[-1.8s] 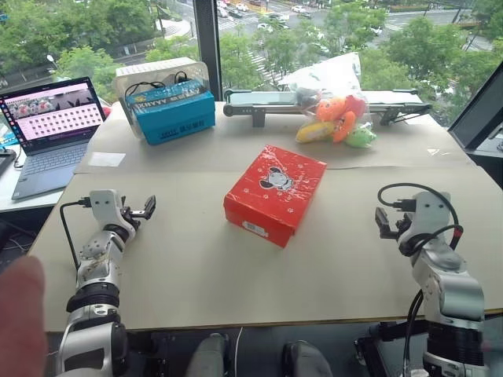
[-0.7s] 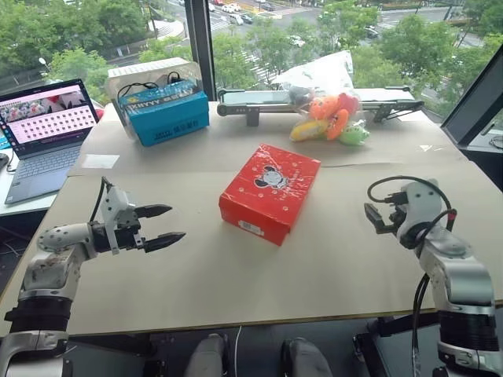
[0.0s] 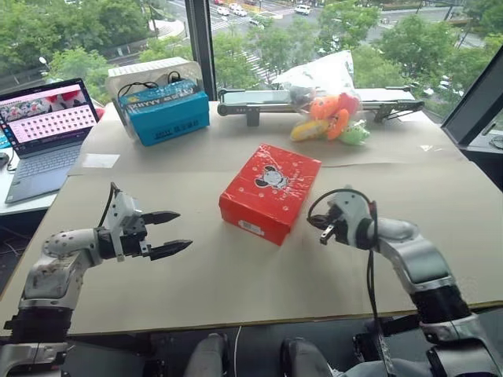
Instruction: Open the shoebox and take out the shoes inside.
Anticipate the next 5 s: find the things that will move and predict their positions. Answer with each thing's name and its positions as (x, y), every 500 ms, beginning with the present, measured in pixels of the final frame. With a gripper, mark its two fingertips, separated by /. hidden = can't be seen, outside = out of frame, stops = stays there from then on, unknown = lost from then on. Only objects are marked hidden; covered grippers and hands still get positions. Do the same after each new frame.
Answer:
red shoebox: (270, 195) (266, 191) (262, 187) (259, 186) (254, 186) (250, 187) (250, 187) (247, 187) (243, 189) (239, 191) (237, 192)
brown shoe: hidden hidden hidden hidden hidden (252, 183) (252, 183) (248, 183) (243, 185) (238, 187) (237, 188)
left gripper: (193, 241)/(181, 214) (193, 243)/(181, 216) (193, 244)/(181, 218) (194, 245)/(182, 218) (195, 245)/(183, 218) (197, 244)/(185, 217) (204, 243)/(190, 216) (212, 245)/(198, 218) stops
right gripper: (307, 219)/(327, 210) (300, 203)/(313, 194) (292, 187)/(299, 177) (273, 170)/(281, 161) (251, 154)/(262, 146) (240, 148)/(252, 142) (253, 200)/(259, 182) (252, 196)/(266, 182) (250, 204)/(258, 190) (247, 211)/(250, 196) (243, 209)/(246, 200)

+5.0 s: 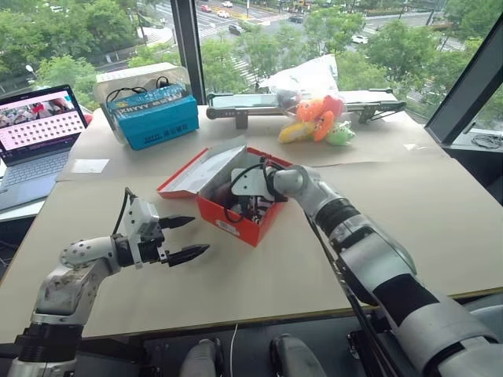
brown shoe: (237, 188) (239, 190) (241, 180) (267, 115) (319, 129) (340, 169) (347, 187) (351, 190) stops
brown shoe: (266, 203) (268, 204) (269, 204) (273, 203) (273, 203) (276, 202) stops
left gripper: (210, 245)/(196, 218) (210, 244)/(196, 217) (210, 244)/(196, 217) (210, 245)/(196, 218) (214, 248)/(201, 220) (216, 249)/(203, 222) (216, 250)/(203, 223) (218, 251)/(205, 223) (220, 252)/(208, 224) (224, 255)/(211, 227) (225, 258)/(213, 230)
right gripper: (243, 209)/(246, 200) (245, 204)/(247, 197) (247, 190)/(249, 184) (270, 122)/(274, 115) (327, 132)/(330, 123) (347, 174)/(349, 166) (353, 194)/(354, 183) (367, 161)/(373, 149) (342, 158)/(353, 147) (286, 192)/(299, 179) (254, 213)/(267, 198)

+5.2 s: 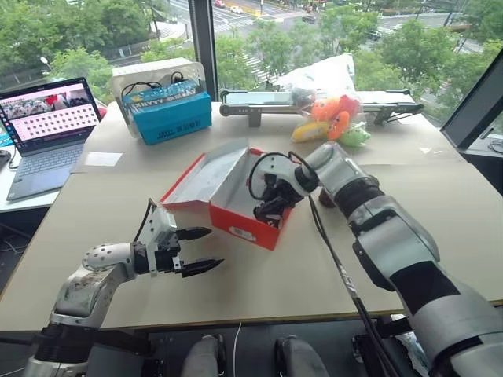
red shoebox: (240, 193) (244, 203) (246, 205) (241, 202) (242, 201) (252, 199) (279, 193) (273, 186) (267, 178) (269, 182) (277, 188)
brown shoe: (277, 202) (284, 211) (287, 214) (279, 208) (270, 194) (277, 166) (310, 133) (283, 151) (255, 170) (268, 144) (303, 95)
right gripper: (255, 214)/(268, 198) (266, 227)/(282, 215) (271, 224)/(283, 219) (271, 207)/(277, 203) (258, 182)/(264, 178) (263, 150)/(268, 146) (303, 108)/(308, 103) (273, 130)/(277, 125) (242, 152)/(246, 147) (255, 123)/(260, 118) (292, 68)/(296, 62)

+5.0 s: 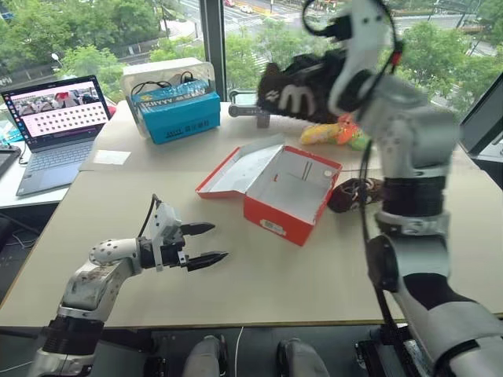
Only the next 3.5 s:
brown shoe: (303, 95) (390, 172) (385, 203) (391, 212) (395, 231) (392, 237) stops
left gripper: (229, 253)/(216, 226) (230, 250)/(218, 223) (233, 255)/(222, 226) (233, 255)/(222, 226) (232, 250)/(220, 223) (221, 231)/(200, 212) (198, 217)/(168, 210) (196, 214)/(167, 210)
right gripper: (292, 68)/(296, 62) (372, 156)/(377, 152) (368, 194)/(373, 188) (373, 198)/(379, 191) (371, 195)/(392, 183) (352, 197)/(377, 189) (348, 195)/(379, 193) (355, 211)/(385, 210)

